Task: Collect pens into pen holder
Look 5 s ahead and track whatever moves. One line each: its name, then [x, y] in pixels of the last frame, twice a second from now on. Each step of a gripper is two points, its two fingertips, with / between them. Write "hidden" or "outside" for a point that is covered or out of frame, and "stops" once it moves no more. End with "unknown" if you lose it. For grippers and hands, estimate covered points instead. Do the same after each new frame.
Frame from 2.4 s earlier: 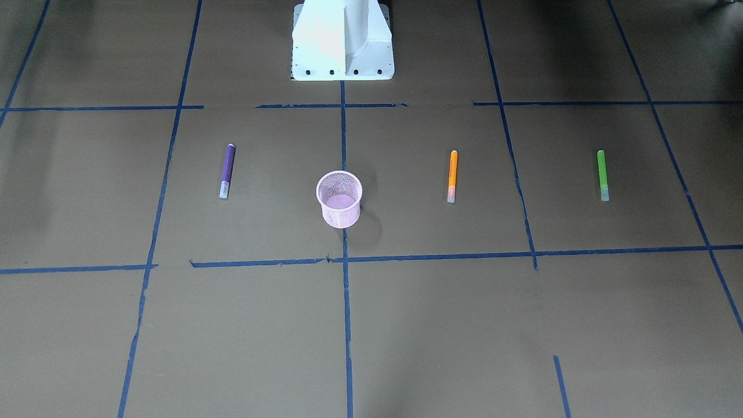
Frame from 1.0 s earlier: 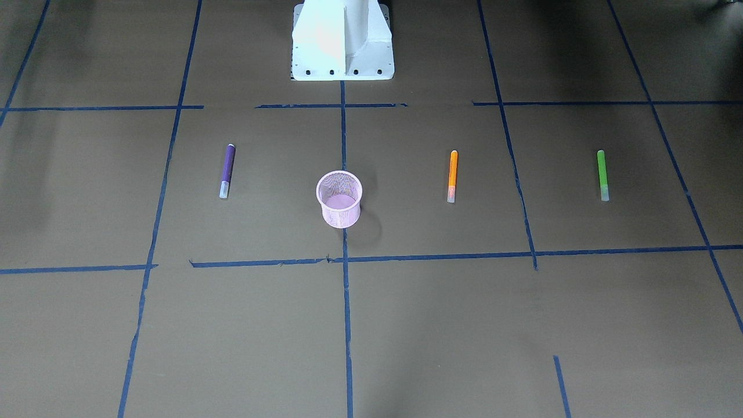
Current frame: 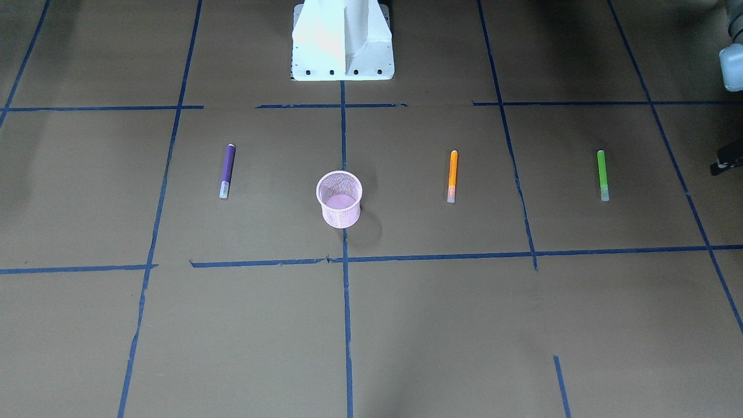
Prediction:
robot's left gripper: outside/[703, 176] [695, 200]/[652, 189] [669, 201]/[627, 188] [664, 200]/[623, 188] [664, 200]/[623, 187] [655, 199]/[615, 186] [642, 195]/[604, 182] [633, 202]/[596, 190] [627, 204]/[590, 191] [625, 202]/[590, 190] [619, 201]/[590, 191]

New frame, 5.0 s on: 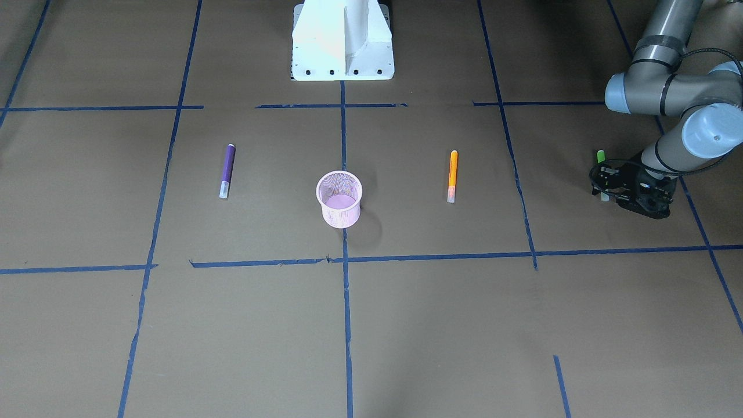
green pen: [602, 175] [604, 176] [606, 176] [608, 194] [578, 207] [525, 216] [459, 215] [379, 205] [339, 201] stops
robot's left gripper: [621, 202]/[590, 191] [605, 198]/[599, 196] [604, 198]/[597, 196] [610, 208]/[603, 205] [579, 237]/[571, 233] [522, 243]/[513, 239] [415, 234]/[406, 230] [341, 219]/[333, 215] [333, 217]/[325, 213] [339, 218]/[331, 214] [349, 219]/[322, 205]

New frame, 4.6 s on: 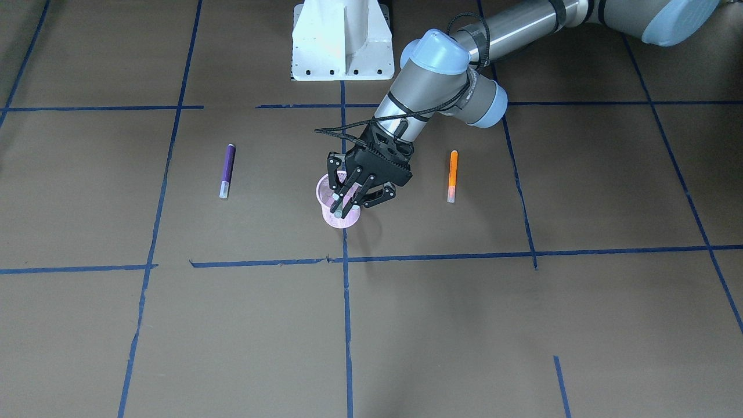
yellow pen: hidden hidden hidden hidden hidden hidden hidden hidden hidden [111, 208] [174, 195]
robot's left gripper: [339, 218]/[332, 214] [354, 219]/[318, 201] [371, 227]/[327, 208] [406, 237]/[360, 224] [424, 237]/[377, 227] [471, 235]/[423, 226] [502, 224]/[456, 213] [493, 213]/[451, 203] [480, 201]/[440, 190] [477, 195]/[439, 185] [469, 189]/[433, 179]
robot's right gripper: outside outside outside outside outside outside outside outside [9, 222]/outside [102, 217]/[91, 222] [177, 205]/[168, 210]

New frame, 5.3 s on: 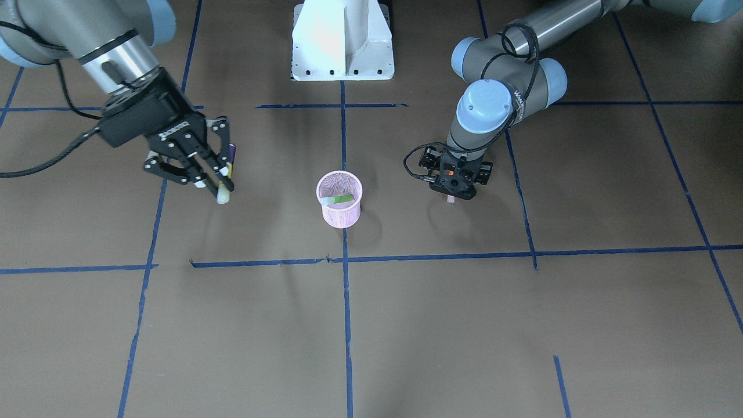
yellow pen: [224, 185] [273, 177] [321, 169] [335, 188] [341, 195] [342, 192] [344, 196] [347, 200] stops
robot's left gripper: [465, 186]/[429, 175] [463, 185]/[427, 174] [462, 185]/[426, 174] [462, 185]/[426, 173] [462, 185]/[426, 173] [461, 185]/[426, 173] [462, 185]/[426, 173] [458, 185]/[429, 175] [450, 184]/[437, 179] [448, 184]/[441, 182] [456, 191]/[449, 189]
robot's right gripper: [231, 190]/[222, 195] [300, 172]/[291, 177] [333, 174]/[324, 178] [343, 200]/[334, 204] [351, 200]/[343, 204] [350, 197]/[341, 201] [361, 189]/[328, 204] [344, 189]/[296, 212] [299, 193]/[246, 217] [291, 196]/[238, 218] [260, 203]/[208, 218]

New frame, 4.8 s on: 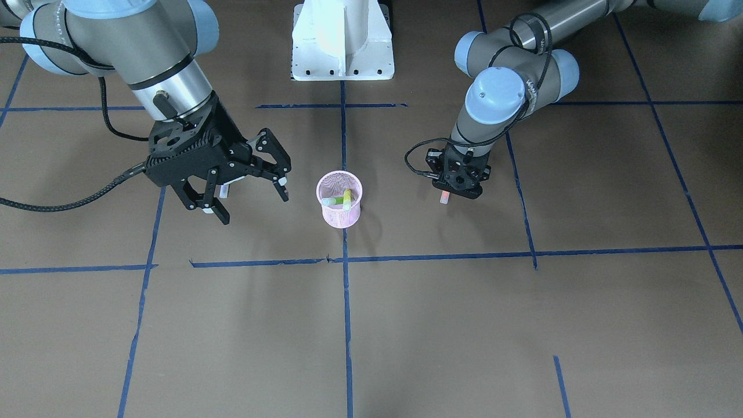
orange pen: [448, 180] [450, 192] [433, 193] [416, 194] [399, 195] [383, 196] [374, 201] [367, 205] [360, 204] [356, 201] [353, 197]
robot's left gripper: [452, 187]/[445, 185] [453, 197]/[445, 194] [437, 197]/[428, 195] [415, 199]/[406, 196] [405, 200]/[395, 196] [385, 200]/[375, 197] [378, 202]/[368, 200] [368, 209]/[359, 206] [362, 207]/[353, 204] [359, 203]/[350, 200] [350, 208]/[342, 205]
robot's right gripper: [278, 199]/[225, 219] [238, 203]/[188, 211] [238, 172]/[190, 173] [243, 176]/[198, 176] [239, 195]/[197, 197] [236, 194]/[195, 194] [240, 175]/[201, 174] [244, 170]/[206, 171] [245, 175]/[206, 176] stops

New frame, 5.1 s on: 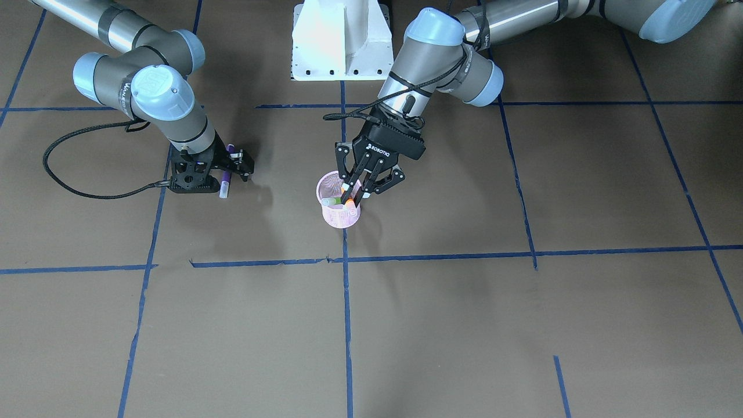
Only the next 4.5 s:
purple pen: [228, 171] [228, 171] [228, 171] [228, 171] [228, 171] [227, 172] [225, 175] [222, 180] [220, 198] [218, 208]
robot's left gripper: [349, 209]/[341, 206] [349, 209]/[341, 206] [357, 209]/[330, 197] [367, 205]/[324, 186] [408, 207]/[360, 192] [479, 213]/[428, 202] [573, 220]/[520, 209] [707, 231]/[654, 217] outside outside
robot's right gripper: [244, 178]/[205, 179] [246, 178]/[207, 179] [246, 178]/[207, 179] [246, 179]/[207, 179] [243, 181]/[213, 181] [233, 184]/[220, 184] [227, 187]/[220, 187] [224, 192]/[217, 192] [228, 207]/[220, 207] [213, 226]/[204, 228]

